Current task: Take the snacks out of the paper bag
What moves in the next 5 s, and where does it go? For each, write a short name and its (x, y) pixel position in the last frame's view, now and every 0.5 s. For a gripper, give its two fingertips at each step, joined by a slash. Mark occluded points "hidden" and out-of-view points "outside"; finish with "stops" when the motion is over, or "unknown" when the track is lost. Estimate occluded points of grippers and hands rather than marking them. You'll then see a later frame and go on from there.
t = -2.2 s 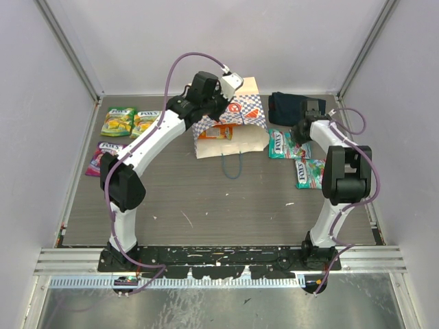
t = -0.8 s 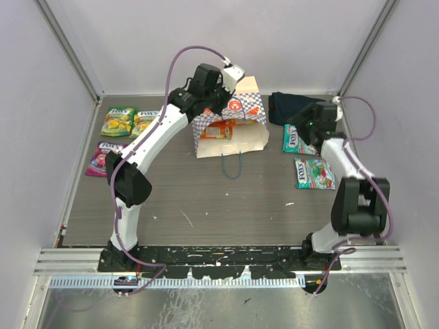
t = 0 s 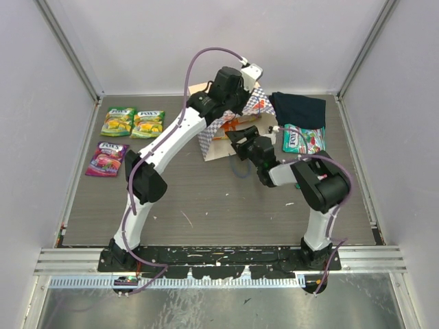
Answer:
checkered paper bag: (234, 119) (235, 119) (235, 119) (233, 117) (230, 114) (226, 112) (223, 110) (224, 110) (224, 110) (224, 110) (229, 112)
orange Fox's candy packet: (224, 127) (226, 127) (226, 127) (223, 127) (221, 136) (234, 167) (255, 199) (265, 203) (261, 197) stops
orange Fox's candy packet: (240, 114) hidden hidden hidden hidden (230, 113) (226, 112) hidden hidden hidden hidden
robot's left gripper: (245, 102)/(245, 103) (246, 100)/(247, 100) (243, 105)/(243, 105) (240, 106)/(240, 106) (228, 106)/(228, 106) (217, 103)/(217, 103) (209, 107)/(209, 107) (211, 109)/(211, 109) (216, 119)/(216, 119) (223, 129)/(224, 129) (234, 141)/(235, 141)
robot's right gripper: (228, 132)/(233, 143) (225, 132)/(229, 141) (222, 133)/(225, 141) (218, 129)/(220, 137) (224, 142)/(224, 142) (246, 157)/(246, 158) (267, 189)/(267, 189) (254, 170)/(260, 176) (252, 144)/(268, 160) (249, 154)/(267, 168) (250, 157)/(266, 172)

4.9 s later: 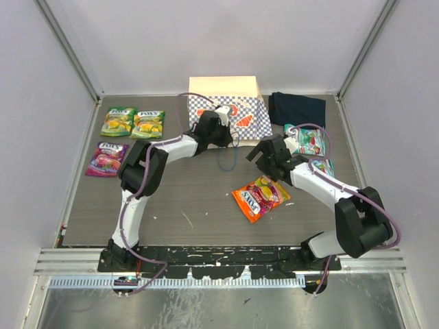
checkered paper bag: (229, 112) (230, 111) (230, 110) (229, 110) (228, 110) (223, 114) (215, 119) (213, 119) (223, 117) (231, 115) (224, 113)
robot's left gripper: (232, 140)/(233, 140) (237, 137)/(237, 137) (234, 113)/(234, 113) (234, 112)/(234, 112) (234, 113)/(234, 114) (239, 108)/(239, 109) (240, 113)/(241, 113) (243, 118)/(243, 118) (242, 120)/(242, 120) (220, 119)/(221, 119) (214, 110)/(215, 110)
robot's right gripper: (250, 157)/(266, 171) (248, 158)/(263, 172) (229, 155)/(238, 168) (223, 140)/(225, 147) (228, 127)/(228, 134) (222, 116)/(223, 125) (214, 119)/(217, 128) (203, 128)/(207, 135) (205, 128)/(205, 128) (225, 120)/(225, 121) (224, 134)/(224, 135)

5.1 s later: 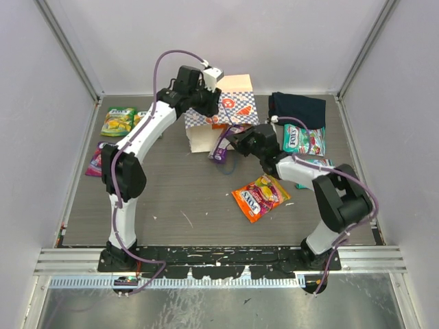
purple Fox's candy packet: (225, 143) (215, 153) (161, 174) (146, 177) (154, 186) (154, 186) (140, 177) (138, 167) (140, 158) stops
robot's left gripper: (211, 107)/(218, 111) (179, 106)/(201, 116) (98, 112)/(129, 105) (94, 117)/(125, 109) (109, 128)/(137, 121) (117, 130)/(144, 124) (118, 133)/(144, 126) (119, 133)/(144, 126) (119, 133)/(145, 126) (121, 133)/(146, 126) (135, 127)/(159, 123)
robot's right gripper: (227, 137)/(228, 139) (215, 151)/(216, 151) (159, 167)/(160, 165) (159, 191)/(157, 169) (158, 189)/(172, 170) (162, 185)/(182, 185) (158, 176)/(159, 176) (161, 155)/(162, 155) (157, 155)/(157, 155) (149, 155)/(162, 151) (169, 161)/(186, 159)

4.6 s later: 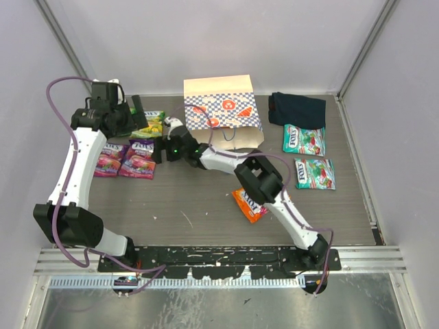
checkered paper bag: (222, 113) (225, 114) (227, 115) (228, 115) (228, 115) (228, 115) (227, 115) (227, 114) (226, 109) (225, 104) (229, 105)
robot's left gripper: (122, 132)/(146, 124) (146, 127)/(169, 127) (179, 136)/(196, 151) (218, 136)/(225, 161) (245, 134)/(246, 135) (246, 111)/(246, 112) (242, 111)/(242, 112) (230, 111)/(244, 129) (224, 122)/(231, 147) (238, 118)/(242, 132) (235, 110)/(236, 111)
robot's right gripper: (152, 157)/(170, 152) (180, 174)/(195, 173) (224, 176)/(239, 180) (252, 158)/(262, 169) (253, 158)/(261, 170) (239, 143)/(244, 153) (226, 131)/(229, 140) (228, 120)/(229, 131) (223, 109)/(225, 121) (227, 97)/(229, 110) (230, 110)/(230, 112)

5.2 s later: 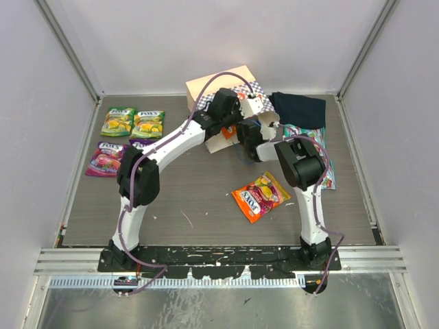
orange Fox's candy packet: (233, 127) (229, 145) (234, 174) (225, 184) (221, 188) (216, 195) (211, 204) stops
robot's left gripper: (234, 113)/(234, 113) (225, 105)/(230, 113) (172, 96)/(195, 107) (155, 116)/(178, 118) (152, 130)/(174, 128) (156, 131)/(177, 129) (155, 134)/(177, 132) (167, 138)/(188, 144) (202, 134)/(218, 152) (220, 133)/(230, 155) (233, 123)/(242, 146)
robot's right gripper: (236, 125)/(237, 127) (232, 143)/(233, 146) (235, 175)/(238, 177) (227, 183)/(230, 181) (226, 189)/(228, 186) (216, 198)/(220, 191) (193, 214)/(208, 195) (219, 163)/(239, 154) (266, 140)/(281, 148) (271, 144)/(285, 153) (271, 148)/(284, 158)

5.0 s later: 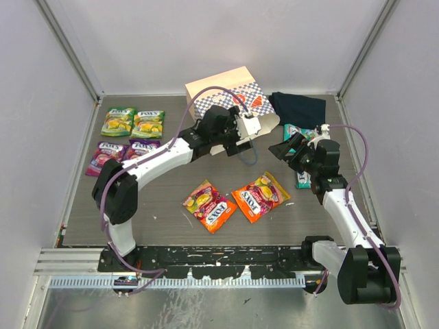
checkered paper bag: (231, 110) (231, 110) (231, 110) (231, 109) (232, 108) (232, 107) (232, 107) (231, 106) (228, 104) (225, 101) (224, 88)
robot's left gripper: (234, 122)/(243, 145) (241, 126)/(246, 140) (249, 119)/(249, 120) (249, 99)/(249, 99) (243, 95)/(243, 95) (234, 78)/(234, 78) (235, 80)/(235, 80) (233, 78)/(234, 79) (220, 62)/(233, 75) (180, 65)/(203, 76) (140, 86)/(167, 89)
robot's right gripper: (271, 148)/(284, 158) (273, 147)/(286, 157) (271, 153)/(284, 162) (256, 156)/(271, 164) (262, 153)/(278, 162) (256, 152)/(269, 161) (250, 146)/(260, 152) (250, 150)/(255, 153) (247, 144)/(247, 144) (238, 132)/(238, 132) (235, 118)/(235, 118)

